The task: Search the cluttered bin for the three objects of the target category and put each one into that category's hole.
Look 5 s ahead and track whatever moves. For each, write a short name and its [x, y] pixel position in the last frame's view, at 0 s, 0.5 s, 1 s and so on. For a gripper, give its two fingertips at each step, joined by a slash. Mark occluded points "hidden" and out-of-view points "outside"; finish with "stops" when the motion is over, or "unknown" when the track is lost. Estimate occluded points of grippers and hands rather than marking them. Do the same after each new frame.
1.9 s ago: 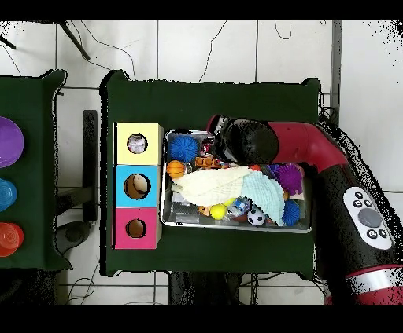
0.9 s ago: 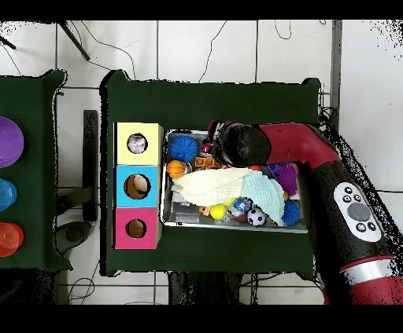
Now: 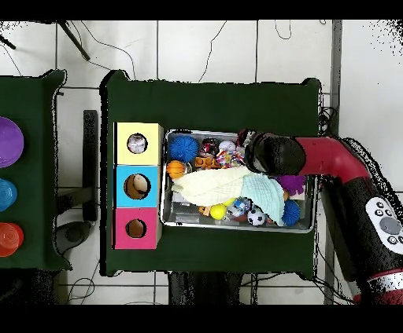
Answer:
gripper: [243, 135]/[255, 139] [230, 132]/[242, 135] [221, 140]/[233, 143] [232, 144]/[243, 148] [229, 146]/[239, 150] [215, 151]/[226, 154] [211, 155]/[222, 158] [212, 155]/[223, 158] [216, 151]/[228, 154] [223, 149]/[223, 149] [212, 149]/[212, 149]

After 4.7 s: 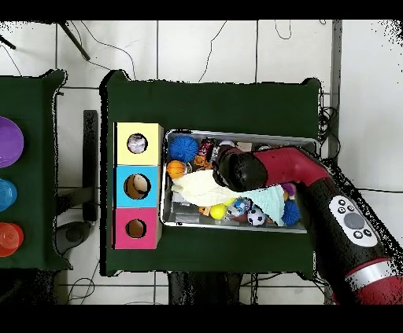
gripper: [219, 149]/[219, 149] [211, 149]/[211, 149] [217, 148]/[229, 150] [228, 148]/[240, 152] [210, 149]/[222, 151] [205, 150]/[217, 153] [217, 154]/[228, 157] [215, 159]/[227, 162] [213, 160]/[225, 163] [220, 160]/[231, 163] [228, 159]/[239, 162]

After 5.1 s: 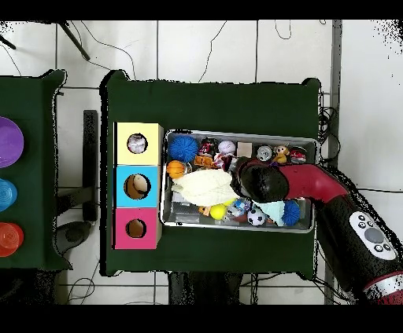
multicolored crumpled paper ball: [226, 163] [218, 162] [214, 162] [214, 162] [212, 161] [206, 158] hidden hidden hidden hidden hidden
white baseball: [227, 148] [222, 148] [218, 148] [218, 148] [217, 148] hidden hidden hidden hidden hidden [222, 148]
gripper: [226, 158]/[237, 162] [209, 157]/[220, 159] [208, 155]/[215, 156] [210, 155]/[210, 155] [209, 154]/[209, 154] [203, 151]/[203, 151] [192, 145]/[192, 145] [185, 146]/[185, 146] [169, 155]/[169, 155] [155, 160]/[155, 160] [150, 162]/[150, 163]

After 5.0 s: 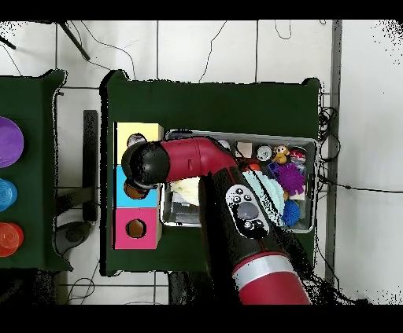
gripper: [151, 162]/[151, 162] [145, 158]/[145, 158] [134, 144]/[135, 144] [133, 136]/[133, 136] [142, 135]/[142, 135] [139, 135]/[139, 135] [139, 135]/[139, 135] [138, 134]/[141, 135] [138, 125]/[151, 129] [138, 125]/[151, 129] [145, 126]/[147, 127]

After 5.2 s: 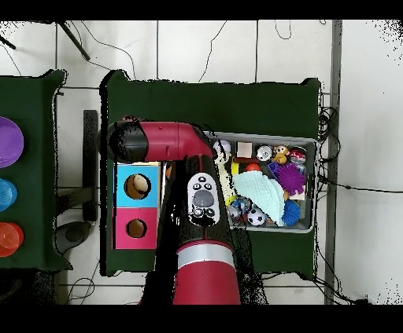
gripper: [146, 126]/[148, 127] [148, 126]/[148, 126] [146, 127]/[146, 127] [144, 140]/[144, 140] [143, 147]/[143, 147] [141, 150]/[141, 150] [142, 149]/[142, 149] [145, 144]/[145, 144] [145, 137]/[145, 137] stops

